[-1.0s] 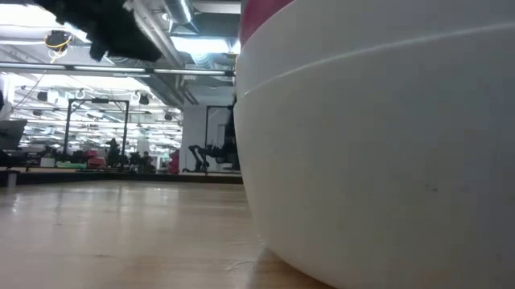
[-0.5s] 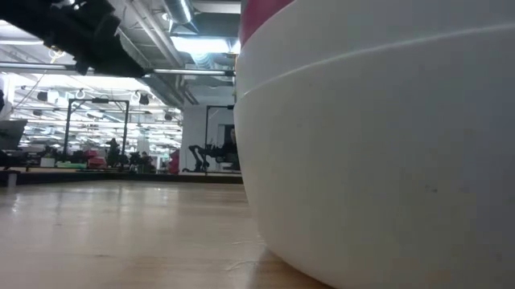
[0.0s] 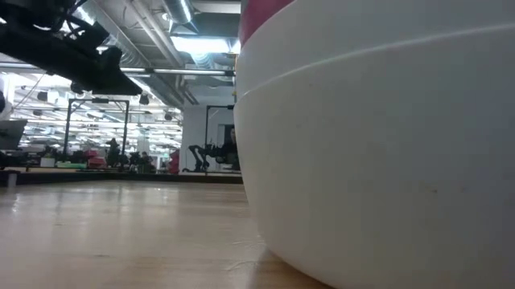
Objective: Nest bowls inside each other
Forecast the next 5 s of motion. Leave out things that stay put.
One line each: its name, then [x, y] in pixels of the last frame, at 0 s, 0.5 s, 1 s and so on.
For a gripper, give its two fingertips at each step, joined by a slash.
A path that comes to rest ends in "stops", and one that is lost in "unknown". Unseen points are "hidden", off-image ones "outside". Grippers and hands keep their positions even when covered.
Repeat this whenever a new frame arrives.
robot's left gripper: [138, 93]/[142, 92] [137, 105]/[140, 104] [128, 125]/[131, 125] stops
robot's right gripper: [374, 104]/[375, 107] [386, 130]/[388, 132] [389, 134]/[391, 136] stops

